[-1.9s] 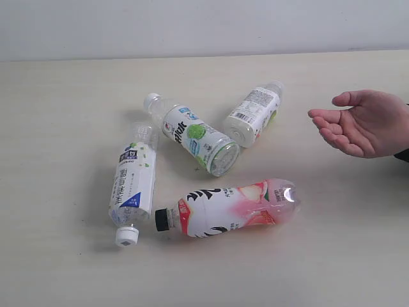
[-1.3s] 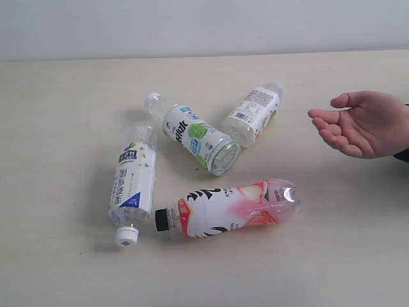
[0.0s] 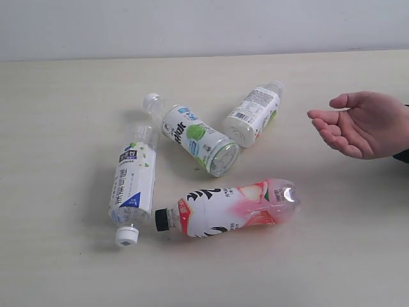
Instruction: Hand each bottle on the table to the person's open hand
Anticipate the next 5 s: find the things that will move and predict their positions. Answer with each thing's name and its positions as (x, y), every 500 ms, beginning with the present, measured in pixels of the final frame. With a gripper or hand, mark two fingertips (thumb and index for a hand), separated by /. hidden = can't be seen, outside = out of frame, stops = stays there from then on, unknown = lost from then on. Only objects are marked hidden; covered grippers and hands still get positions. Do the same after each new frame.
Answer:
clear bottle with white and blue label: (134, 182) (134, 182) (134, 182) (134, 182) (130, 182) (123, 181) (119, 174) (129, 138) (276, 91) (342, 107) (357, 124)
person's hand: (330, 104)/(308, 114) (333, 109)/(313, 121) (329, 106)/(307, 116) (326, 103)/(302, 111) (323, 106)/(299, 113) (321, 111)/(298, 120) (320, 115)/(296, 125) (320, 114)/(294, 125) (322, 115)/(295, 127) (323, 115)/(297, 125) (328, 115)/(298, 130)
robot's left gripper: outside outside outside (130, 128)/(134, 129) (108, 150)/(165, 163) (106, 172)/(160, 182) (102, 175)/(141, 181) (102, 133)/(145, 136) (260, 84)/(315, 67) (334, 117)/(383, 91) (356, 134)/(406, 112)

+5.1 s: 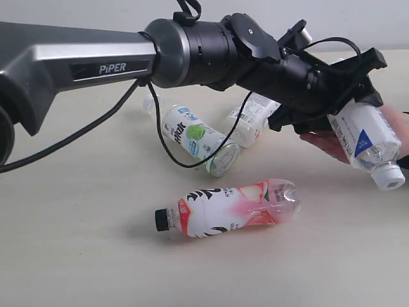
clear bottle with white and blue label: (360, 127) (359, 132) (361, 126) (387, 95) hidden hidden hidden hidden hidden hidden hidden
person's hand: (329, 115)/(298, 130) (332, 118)/(293, 144) (324, 115)/(296, 130) (374, 86)/(340, 100) outside outside outside outside (320, 96)/(298, 99) (317, 99)/(292, 106) (314, 102)/(286, 114)
robot's left gripper: (356, 137)/(405, 115) (346, 146)/(407, 125) (334, 125)/(398, 105) (258, 118)/(297, 126) (237, 158)/(257, 194) (242, 173)/(245, 218) (248, 183)/(255, 226) (253, 188)/(262, 230) (251, 198)/(260, 239) (252, 200)/(262, 241) (250, 208)/(259, 240)

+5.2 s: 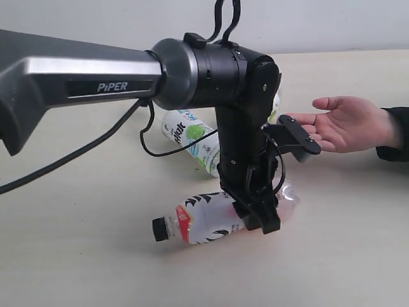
pink bottle with black cap: (229, 212) (297, 151) (379, 90) (351, 117) (347, 126) hidden hidden hidden hidden hidden hidden
person's hand: (313, 104)/(283, 117) (313, 105)/(283, 118) (314, 107)/(284, 118) (319, 109)/(287, 123) (322, 109)/(286, 128) outside outside outside outside outside outside
robot's left gripper: (247, 209)/(258, 241) (316, 121)/(359, 134) (374, 85)/outside (345, 115)/(380, 95) (332, 133)/(388, 106) (310, 104)/(370, 81) (259, 81)/(259, 81) (237, 71)/(237, 71) (222, 65)/(222, 65) (206, 68)/(206, 68) (184, 80)/(184, 80)

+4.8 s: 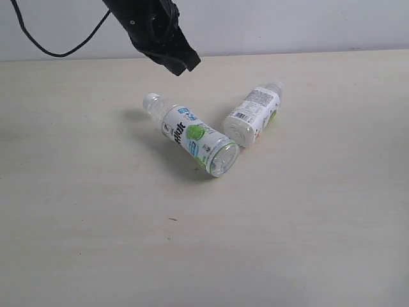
clear bottle with lime label: (192, 136) (192, 136) (192, 136) (192, 136) (192, 136) (192, 136) (191, 136) (179, 140) (159, 109) (263, 118) (356, 122)
person's hand: outside outside outside (313, 119)/(288, 143) (300, 117)/(271, 139) (300, 115)/(269, 132) (301, 119)/(271, 136) (301, 123)/(272, 141) (302, 126)/(273, 145) (299, 121)/(272, 146) (303, 121)/(274, 145)
robot's left gripper: (188, 77)/(188, 77) (176, 94)/(176, 94) (206, 94)/(179, 121) (211, 81)/(179, 117) (211, 81)/(178, 117) (225, 110)/(189, 144) (220, 135)/(188, 166) (205, 144)/(184, 165) (186, 108)/(169, 136) (281, 112)/(320, 126) (360, 127)/(407, 98)

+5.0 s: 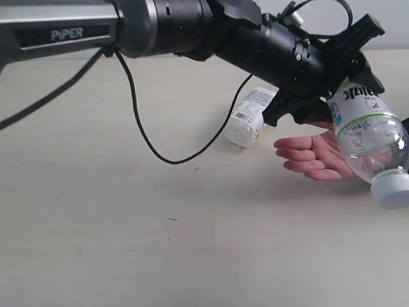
clear bottle with lime label: (362, 123) (353, 140) (352, 145) (356, 140) hidden hidden hidden hidden hidden hidden hidden
bottle with white barcode label: (254, 115) (254, 115) (254, 115) (254, 115) (254, 115) (254, 115) (254, 115) (254, 114) (253, 114) (252, 103) (249, 76)
person's hand: (304, 122)/(274, 145) (311, 125)/(283, 147) (312, 119)/(285, 144) (319, 113)/(295, 137) outside outside outside outside outside (324, 102)/(311, 121) (304, 127)/(275, 145)
robot's left gripper: (359, 130)/(405, 103) (346, 146)/(386, 123) (341, 149)/(394, 125) (323, 146)/(381, 123) (246, 84)/(290, 89) (234, 65)/(272, 91) (240, 100)/(274, 127) (238, 113)/(270, 140) (238, 121)/(262, 140) (237, 121)/(261, 140) (236, 90)/(268, 101)

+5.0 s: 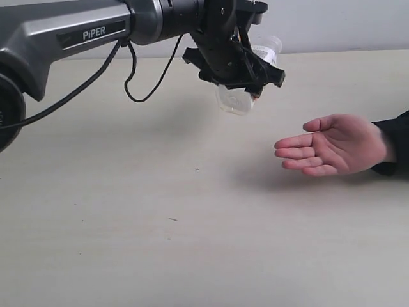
bottle with white barcode label: (249, 76) (257, 75) (297, 105) (337, 135) (336, 128) (339, 122) (340, 122) (382, 124) hidden hidden hidden
person's hand: (304, 127)/(275, 145) (304, 122)/(274, 139) (308, 121)/(279, 139) (313, 120)/(284, 139) (313, 117)/(284, 137) (314, 113)/(291, 134) (320, 112)/(297, 131) (373, 101)/(336, 107) outside outside outside
robot's left gripper: (236, 90)/(268, 101) (244, 99)/(283, 102) (331, 150)/(383, 139) (346, 178)/(390, 154) (345, 171)/(390, 149) (341, 160)/(393, 136) (338, 173)/(397, 150) (302, 146)/(361, 142) (221, 133)/(222, 133) (131, 124)/(131, 125) (27, 72)/(27, 72)

